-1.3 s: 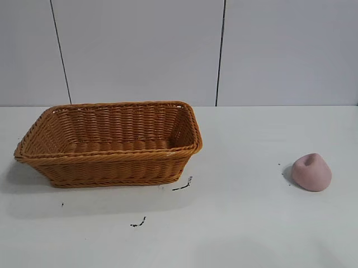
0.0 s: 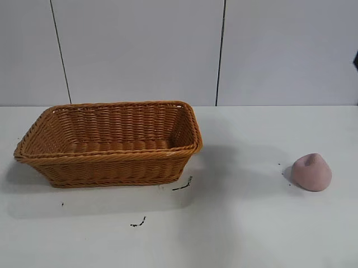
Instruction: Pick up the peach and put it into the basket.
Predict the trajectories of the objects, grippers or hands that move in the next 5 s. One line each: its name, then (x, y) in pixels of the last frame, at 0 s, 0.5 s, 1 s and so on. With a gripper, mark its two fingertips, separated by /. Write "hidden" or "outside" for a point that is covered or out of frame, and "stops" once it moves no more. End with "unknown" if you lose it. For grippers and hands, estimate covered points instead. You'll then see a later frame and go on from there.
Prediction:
pink peach: (311, 173) (311, 173) (314, 172) (319, 123) (289, 64) (197, 59) (136, 119) (137, 144) stops
black robot gripper: outside (307, 139)/(356, 146) (314, 164)/(337, 166) (325, 116)/(337, 115) (294, 56)/(305, 52) (199, 51)/(208, 47) (134, 111)/(149, 107) (126, 108)/(161, 103) (164, 57)/(212, 54) (267, 39)/(309, 39) (317, 10)/(349, 10)

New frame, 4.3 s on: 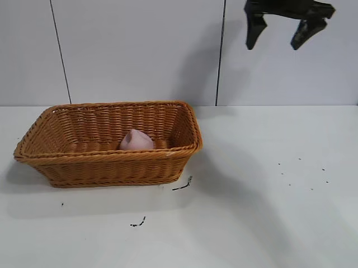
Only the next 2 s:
black robot gripper: (249, 49)/(295, 49) (299, 20)/(334, 20) (329, 3)/(357, 3) outside outside

